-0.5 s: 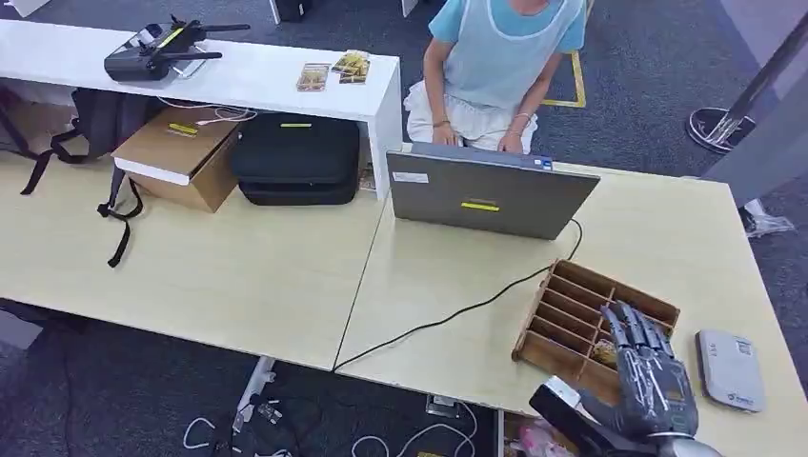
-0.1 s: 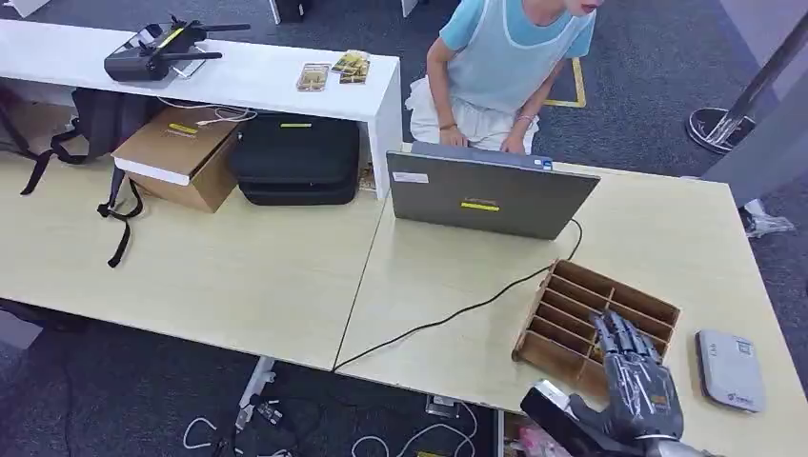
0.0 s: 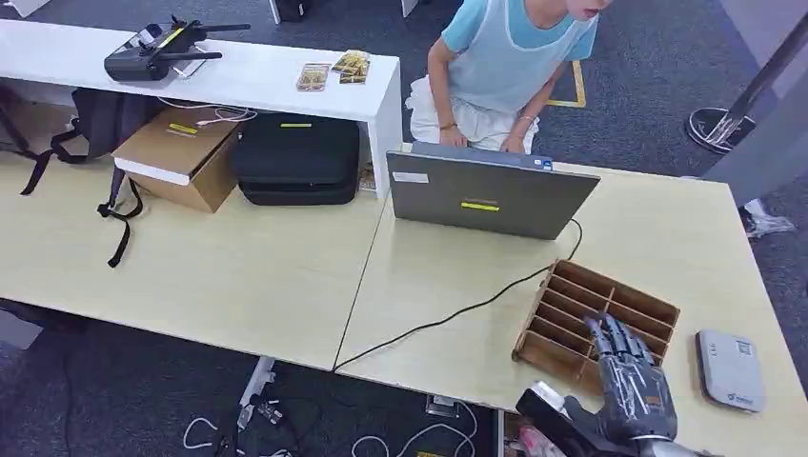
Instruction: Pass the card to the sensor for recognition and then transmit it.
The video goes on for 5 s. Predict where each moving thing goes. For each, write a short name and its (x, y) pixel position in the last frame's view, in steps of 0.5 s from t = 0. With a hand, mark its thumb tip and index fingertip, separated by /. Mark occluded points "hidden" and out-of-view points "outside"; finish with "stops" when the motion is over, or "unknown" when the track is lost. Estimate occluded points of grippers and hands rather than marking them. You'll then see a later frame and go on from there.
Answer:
yellow printed card: hidden hidden hidden hidden hidden hidden (572, 353) (566, 352) (574, 331) (582, 309) (585, 150)
right robot hand: (572, 395)/(588, 318) (575, 393)/(592, 318) (578, 391)/(596, 317) (572, 395)/(586, 319) (569, 391)/(585, 317) (569, 384)/(583, 317) (577, 364)/(583, 345) (577, 359)/(581, 342) (583, 336)/(582, 319) (596, 296)/(592, 279) (601, 193)/(596, 175)
left robot hand: outside outside (283, 423)/(263, 400) (283, 423)/(263, 400) (282, 419)/(263, 395) (282, 417)/(263, 393) (282, 417)/(263, 393) (282, 417)/(263, 393) (282, 416)/(263, 392) (282, 414)/(263, 389) (282, 404)/(269, 376)
human hand on the left: (466, 140)/(460, 151) (466, 140)/(460, 151) (466, 140)/(460, 151) (466, 140)/(460, 151) (466, 140)/(460, 151) (466, 140)/(460, 151) (466, 140)/(460, 151) (466, 140)/(460, 151) (466, 140)/(460, 151) (473, 133)/(469, 146) (487, 128)/(487, 139)
human hand on the right: (504, 146)/(509, 158) (504, 146)/(509, 158) (504, 146)/(509, 158) (504, 146)/(509, 158) (504, 146)/(509, 158) (504, 146)/(509, 158) (504, 146)/(509, 158) (504, 146)/(509, 158) (504, 146)/(509, 158) (501, 141)/(500, 153) (498, 137)/(490, 148)

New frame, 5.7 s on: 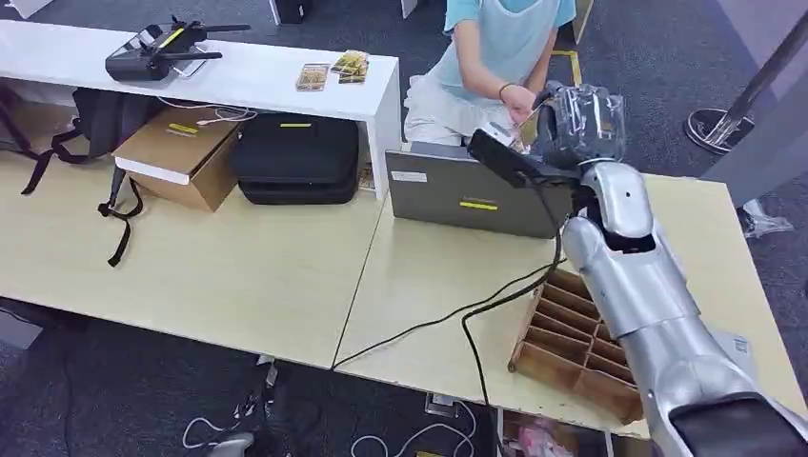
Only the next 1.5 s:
yellow printed card: (532, 126) (520, 123) (511, 117) (515, 100)
right robot hand: (543, 121)/(535, 104) (531, 120)/(528, 97) (524, 119)/(524, 83) (533, 120)/(535, 49)
human hand on the left: (534, 107)/(526, 121) (528, 108)/(520, 121) (520, 106)/(513, 117) (508, 93)/(504, 102)
human hand on the right: (510, 136)/(506, 148) (521, 124)/(520, 137) (527, 115)/(528, 129) (521, 115)/(515, 129)

